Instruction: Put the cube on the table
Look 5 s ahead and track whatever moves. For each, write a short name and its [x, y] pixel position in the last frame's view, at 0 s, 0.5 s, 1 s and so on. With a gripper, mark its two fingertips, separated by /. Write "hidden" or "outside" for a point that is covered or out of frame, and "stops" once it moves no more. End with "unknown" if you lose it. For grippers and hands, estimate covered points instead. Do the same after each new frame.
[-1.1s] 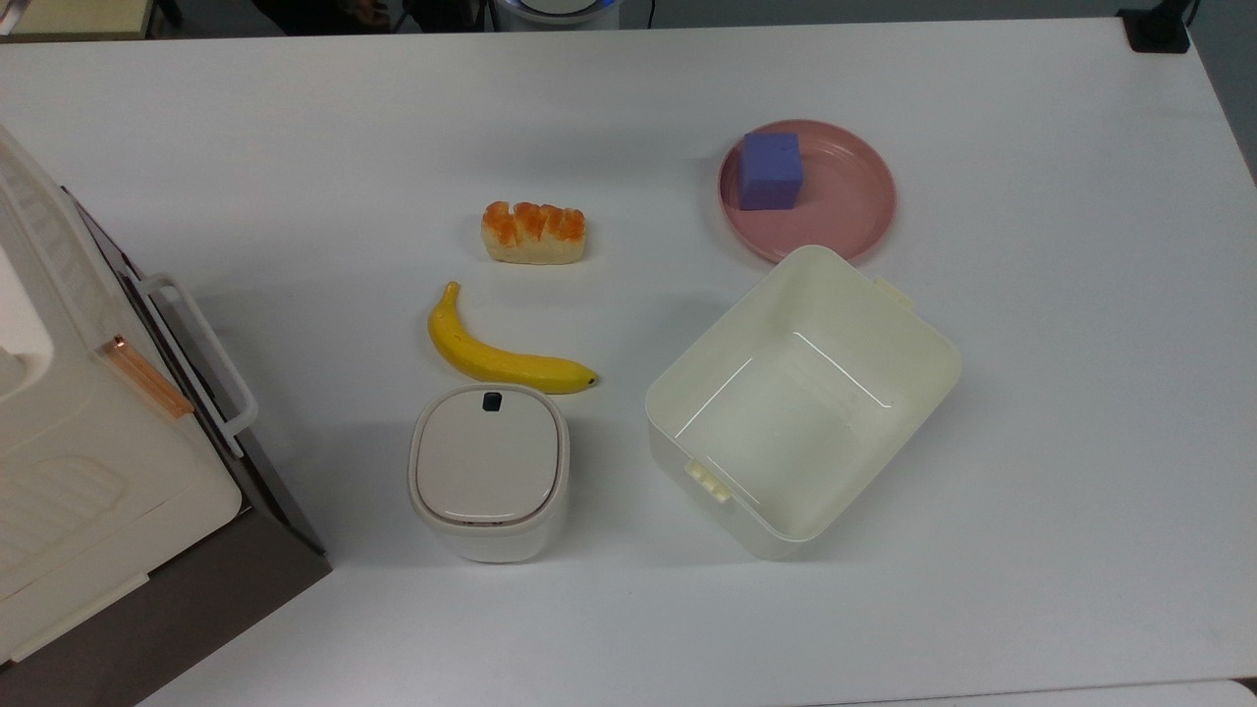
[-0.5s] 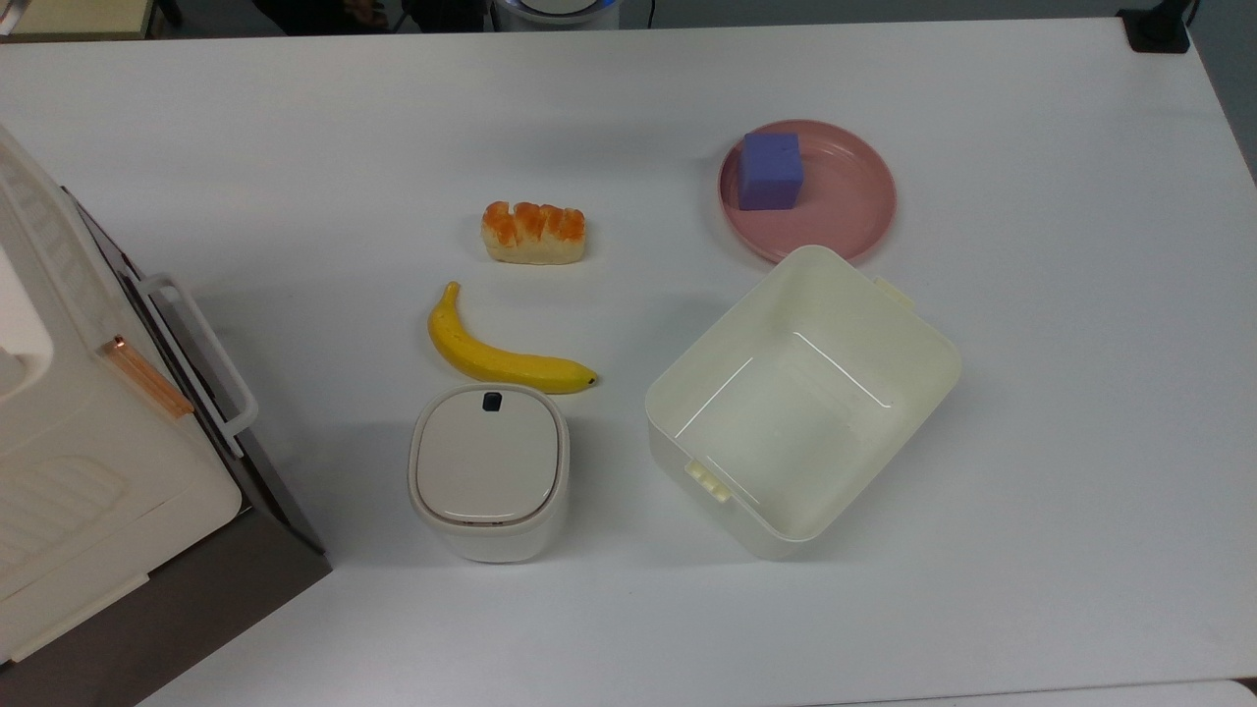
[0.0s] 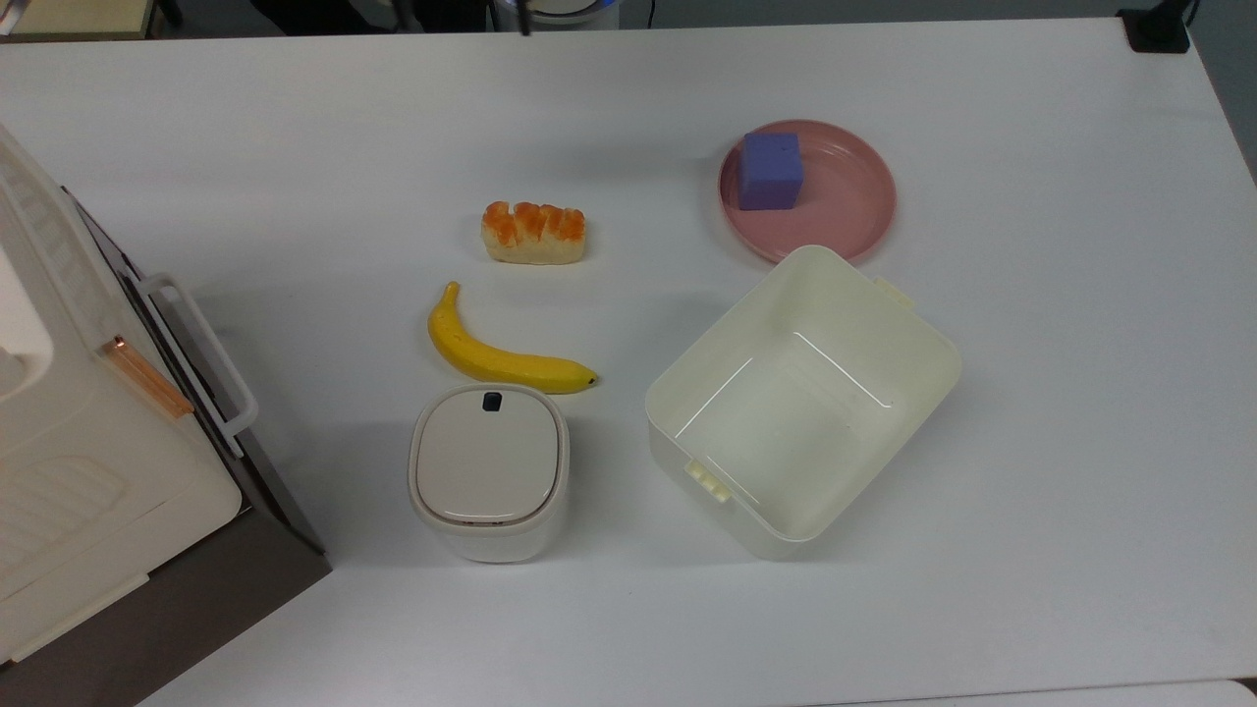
purple cube: [770, 171] [770, 171] [770, 171] [766, 171] [756, 173] [751, 175] [741, 177] [738, 177] [723, 179] [630, 202] [599, 259]
pink plate: [807, 194] [807, 194] [807, 194] [804, 194] [795, 192] [790, 192] [780, 190] stops
gripper: [409, 24]/[520, 28] [600, 80]/[699, 71] [714, 108]/[800, 119] [734, 139]/[803, 152] [717, 149]/[781, 161] [715, 146]/[781, 160] [704, 154]/[765, 168] [711, 159]/[750, 169] [718, 150]/[761, 163] [606, 178]/[655, 205] [576, 166]/[653, 221]

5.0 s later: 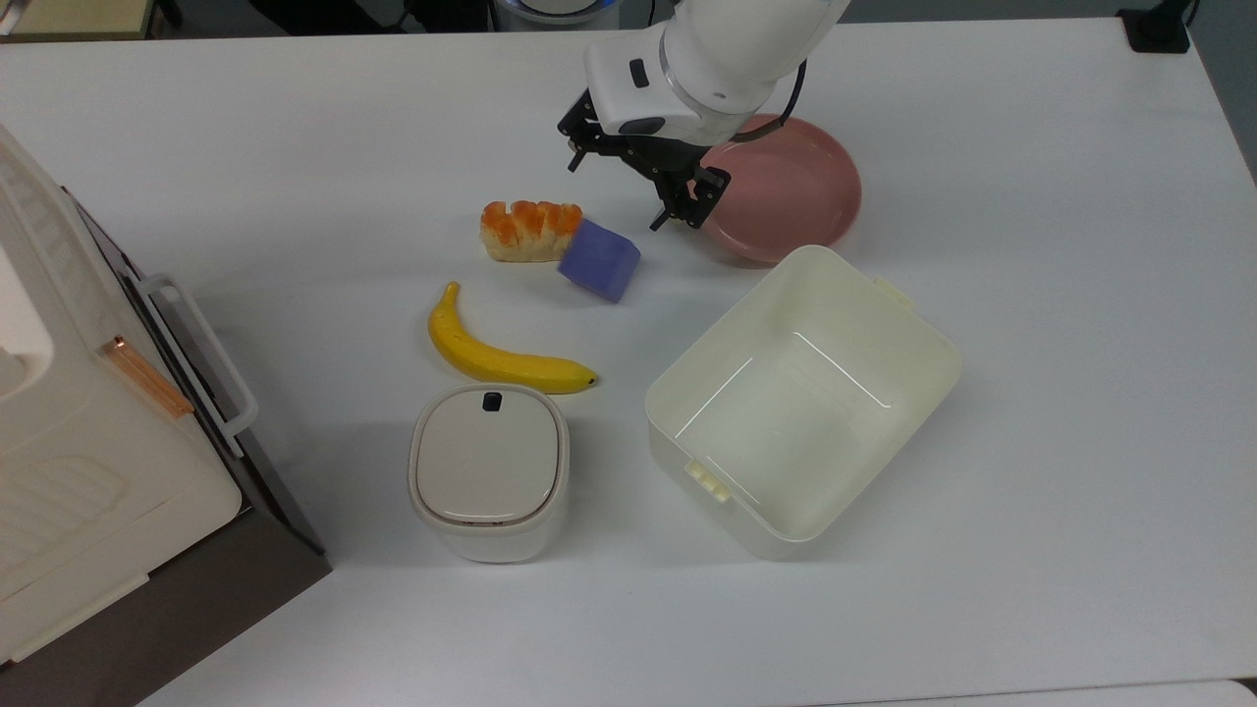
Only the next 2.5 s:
gripper: [576, 166]/[653, 221] [521, 141]/[601, 201] outside/[401, 31] outside outside [331, 43]/[435, 65]

